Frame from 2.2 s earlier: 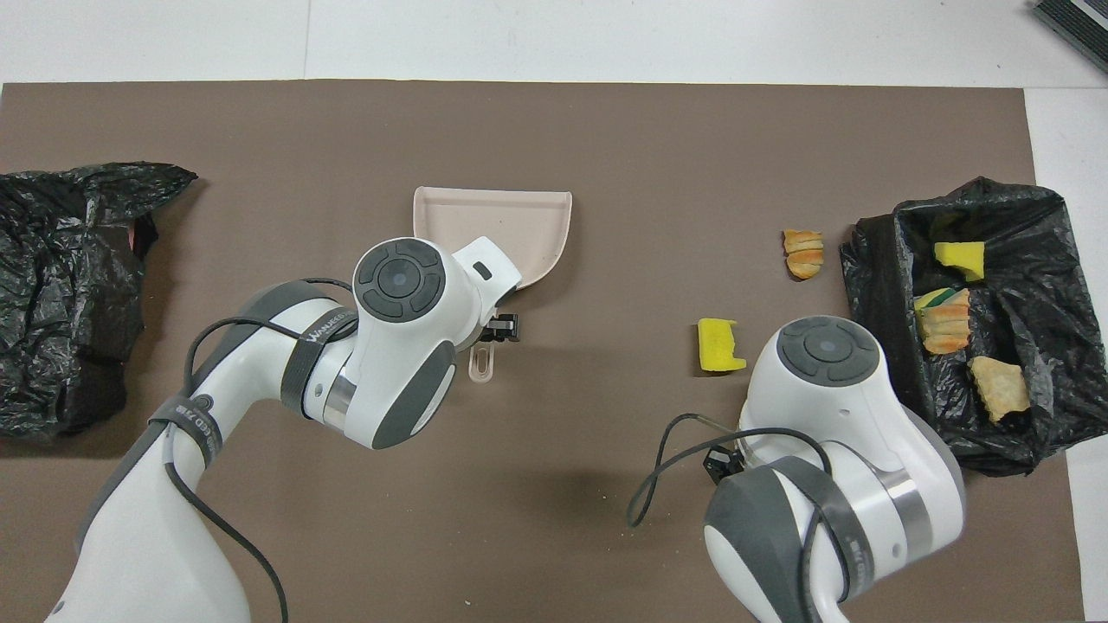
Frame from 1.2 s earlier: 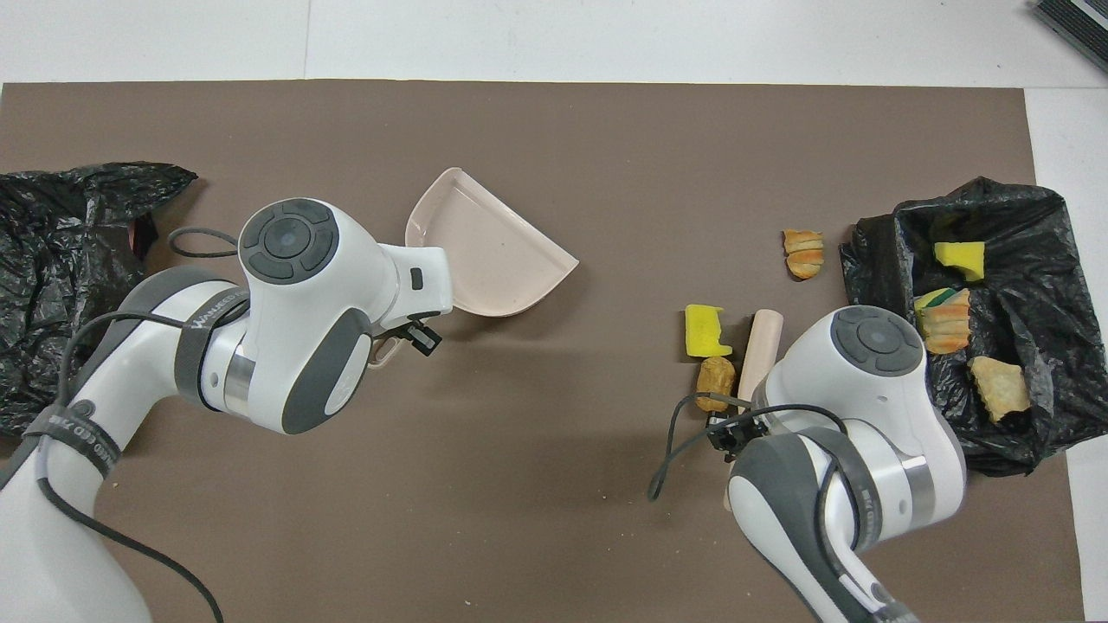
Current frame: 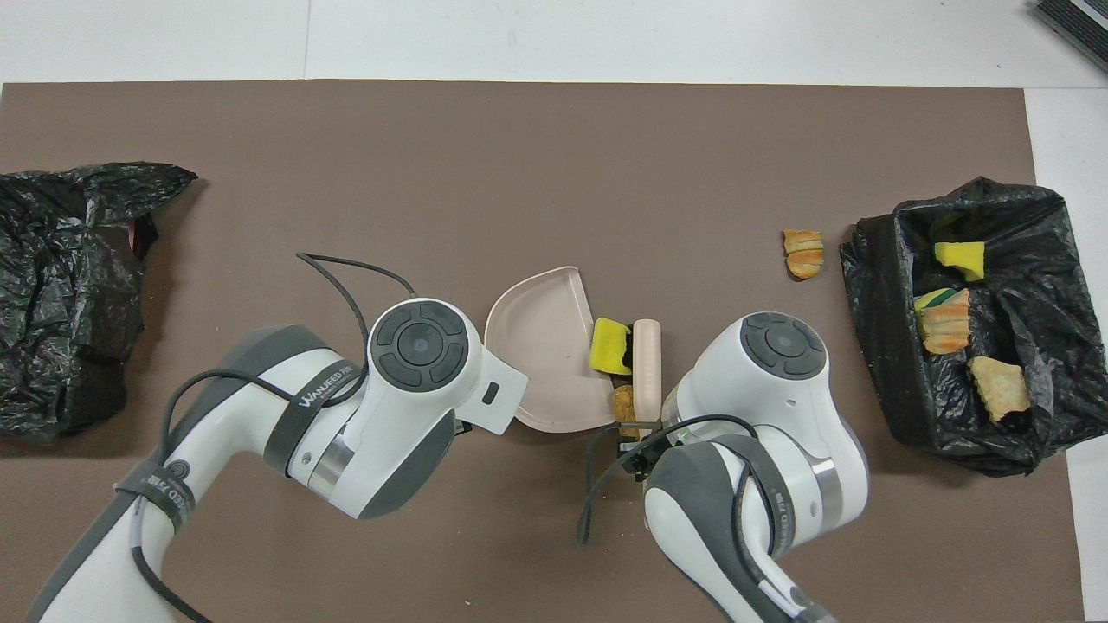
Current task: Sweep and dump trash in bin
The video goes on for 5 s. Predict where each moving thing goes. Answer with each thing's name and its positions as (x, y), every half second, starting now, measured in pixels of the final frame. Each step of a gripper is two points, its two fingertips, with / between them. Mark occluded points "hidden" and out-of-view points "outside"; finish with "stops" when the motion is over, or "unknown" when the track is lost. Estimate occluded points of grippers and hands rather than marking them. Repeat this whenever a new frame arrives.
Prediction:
beige dustpan: (530, 353) (525, 353) (511, 350) (504, 354) (505, 362) (510, 377) (511, 377) (511, 377) (506, 377) (480, 355) (424, 301)
beige hand brush: (648, 415) (589, 415) (612, 400) (734, 354) (819, 319) (835, 302) (755, 339) (630, 425) (592, 406) (592, 385) (594, 433)
yellow sponge piece: (609, 346) (541, 350) (532, 355) (522, 359) (519, 368) (523, 382) (523, 382) (521, 382) (500, 388) (469, 369) (408, 316)
striped croissant piece: (802, 253) (802, 253) (802, 253) (802, 253) (801, 253) (800, 253) (720, 287) (600, 368) (553, 389) (520, 372) (464, 320)
brown nugget: (625, 408) (608, 402) (587, 401) (592, 400) (594, 402) (597, 406) (597, 407) (586, 424) (552, 436) (520, 418) (462, 366)
robot's left gripper: (452, 392)/(445, 371) (448, 383)/(443, 362) (429, 370)/(427, 348) (416, 368)/(415, 346) (416, 374)/(416, 352) (420, 384)/(420, 362) (419, 384)/(420, 362) (418, 384)/(419, 362) (416, 384)/(417, 362) (389, 364)/(390, 342) (320, 308)/(321, 286)
robot's right gripper: (657, 475)/(639, 474) (600, 485)/(581, 487) (625, 469)/(606, 470) (753, 416)/(733, 417) (865, 359)/(844, 362) (874, 343)/(854, 346) (784, 386)/(766, 390) (657, 486)/(638, 489) (602, 476)/(582, 478) (609, 458)/(589, 459) (612, 504)/(592, 506)

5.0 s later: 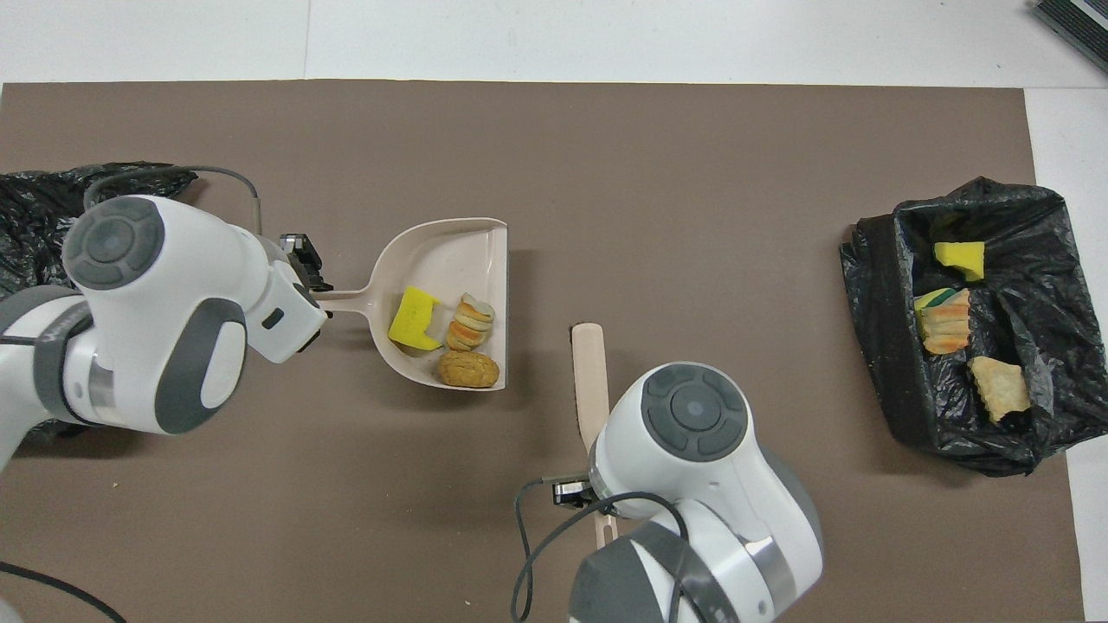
beige dustpan: (429, 303) (314, 257) (159, 269) (51, 291) (5, 297) hidden hidden hidden (59, 280) (195, 278) (358, 272)
beige hand brush: (596, 429) (570, 499) (559, 515) stops
yellow sponge piece: (414, 318) (306, 277) (154, 289) (64, 306) hidden hidden (3, 318) (2, 317) hidden hidden hidden
striped croissant piece: (469, 322) (366, 277) (219, 291) (96, 321) (7, 344) (48, 349) (50, 350) (50, 350) (50, 350) (50, 350) hidden
brown nugget: (467, 369) (363, 326) (207, 341) (114, 362) hidden (26, 396) (26, 396) (26, 396) (26, 396) (26, 396) hidden
robot's left gripper: (325, 311)/(326, 288) (200, 274)/(199, 250) (29, 276)/(31, 251) outside outside outside outside outside outside (85, 342)/(67, 321) (292, 356)/(270, 341)
robot's right gripper: (613, 499)/(593, 501) (586, 574)/(566, 576) (569, 584)/(550, 584) (577, 585)/(545, 586) (601, 549)/(537, 546) (671, 390)/(597, 379) (824, 311)/(734, 304) (1006, 301)/(900, 304) (1022, 297)/(915, 297) (1029, 290)/(922, 289) (1023, 288)/(917, 286)

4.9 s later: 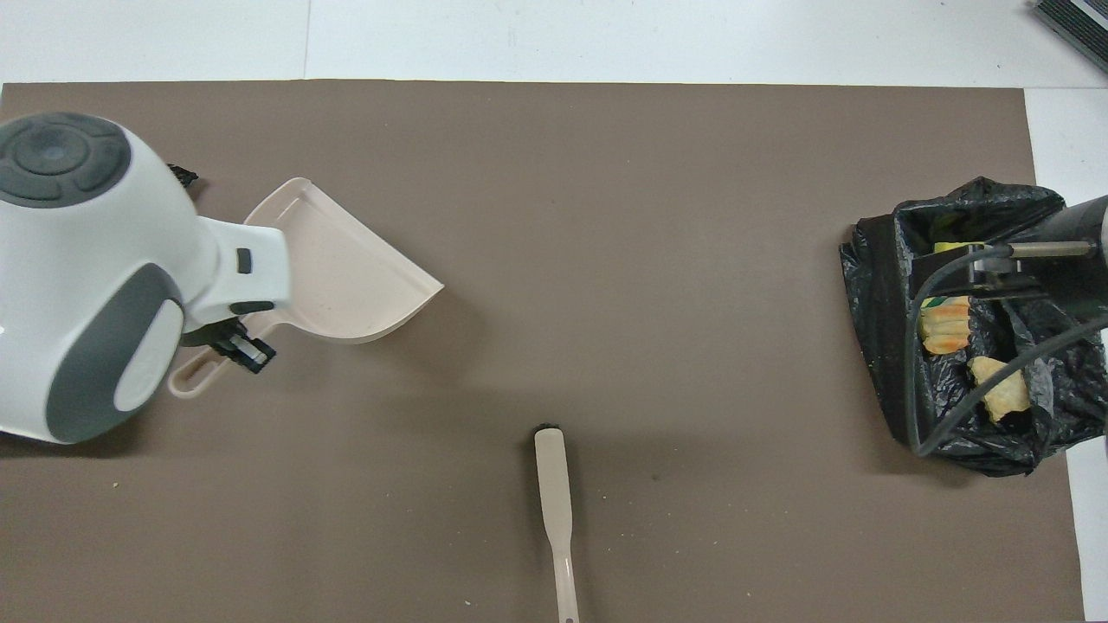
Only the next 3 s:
beige dustpan: (324, 273) (502, 265) (536, 260) stops
robot's left gripper: (250, 354)/(228, 339) (460, 349)/(438, 340) (530, 329)/(509, 327) (517, 306)/(458, 307) (399, 248)/(333, 254) (247, 234)/(176, 236) (152, 278)/(67, 282)

